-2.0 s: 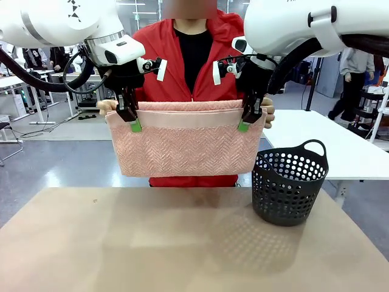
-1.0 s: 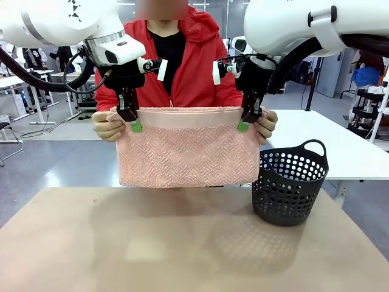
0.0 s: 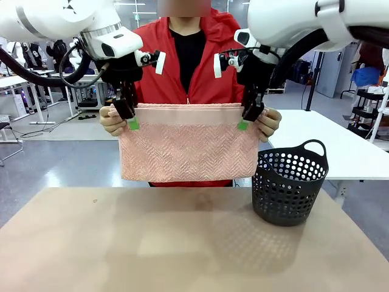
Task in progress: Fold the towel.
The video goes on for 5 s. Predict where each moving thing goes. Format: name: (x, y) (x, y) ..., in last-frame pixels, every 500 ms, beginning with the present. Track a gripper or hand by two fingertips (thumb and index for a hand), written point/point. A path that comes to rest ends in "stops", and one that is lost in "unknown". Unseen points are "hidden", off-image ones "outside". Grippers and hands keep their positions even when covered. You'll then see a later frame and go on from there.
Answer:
pink towel: (188, 142) (190, 137) (178, 142) (173, 182) (169, 214) (173, 212) (189, 212) (201, 213) (196, 218) (190, 228) (186, 244)
hand on the left: (115, 108)/(123, 119) (115, 108)/(124, 116) (119, 122)/(106, 128) (123, 171)/(107, 176) (130, 205)/(113, 210) (152, 180)/(140, 187) (179, 188)/(184, 193) (195, 191)/(212, 194) (170, 175)/(175, 179) (150, 167)/(145, 171) (139, 179)/(135, 184)
hand on the right: (263, 109)/(257, 117) (263, 102)/(255, 111) (238, 113)/(233, 122) (226, 167)/(233, 174) (216, 209)/(231, 214) (216, 202)/(226, 204) (219, 198)/(226, 204) (221, 195)/(226, 204) (213, 199)/(222, 208) (204, 208)/(218, 216) (210, 210)/(219, 217)
robot's left gripper: (136, 128)/(138, 119) (106, 94)/(107, 80) (60, 100)/(49, 91) stops
robot's right gripper: (241, 114)/(242, 131) (276, 83)/(274, 97) (332, 85)/(320, 94) stops

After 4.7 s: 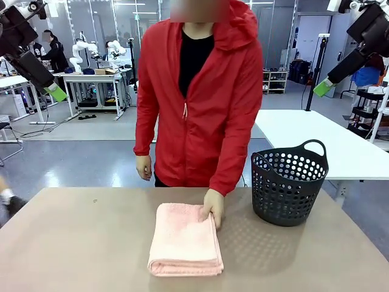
pink towel: (186, 240) (185, 247) (185, 249) (185, 249) (185, 249) (185, 249) (185, 249) (185, 249) (185, 249) (186, 249) (190, 249)
black perforated basket: (289, 184) (289, 184) (289, 184) (285, 168) (281, 148) (292, 124) (298, 116) (308, 117) stops
hand on the left: (150, 175)/(146, 179) (132, 182)/(128, 187) (147, 187)/(141, 192) (166, 187)/(160, 193) (185, 187)/(179, 192) (225, 174)/(226, 177) (243, 169)/(249, 170) (235, 172)/(243, 172) (239, 174)/(247, 174) (244, 180)/(250, 180) (250, 185)/(257, 186)
hand on the right: (201, 220)/(217, 226) (216, 204)/(220, 212) (244, 174)/(243, 180) (257, 148)/(258, 155) (266, 125)/(268, 132) (274, 108)/(275, 117) (280, 102)/(279, 112) (291, 103)/(289, 113) outside outside outside
robot's left gripper: (62, 100)/(49, 92) (62, 100)/(49, 92) (62, 100)/(49, 92) (63, 101)/(50, 94) (83, 139)/(71, 142) (109, 180)/(101, 189) (133, 210)/(123, 221) (152, 227)/(139, 240) (161, 237)/(148, 250) (170, 238)/(162, 247) (174, 241)/(169, 246)

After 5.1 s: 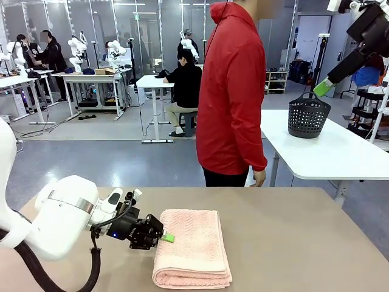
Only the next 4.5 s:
pink towel: (191, 249) (191, 248) (162, 244) (127, 240) (68, 236) (41, 234) stops
hand on the left: (252, 186)/(258, 187) (250, 176)/(257, 176) (250, 173)/(257, 172) (250, 170)/(256, 169) (249, 171)/(256, 171) (248, 172)/(255, 172) (250, 172)/(256, 172) (248, 173)/(255, 173) stops
robot's left gripper: (172, 243)/(172, 244) (171, 242)/(170, 244) (157, 236)/(156, 238) (113, 230)/(112, 232) (50, 228)/(49, 230) (21, 225)/(18, 228) (18, 217)/(8, 225) (13, 211)/outside stops

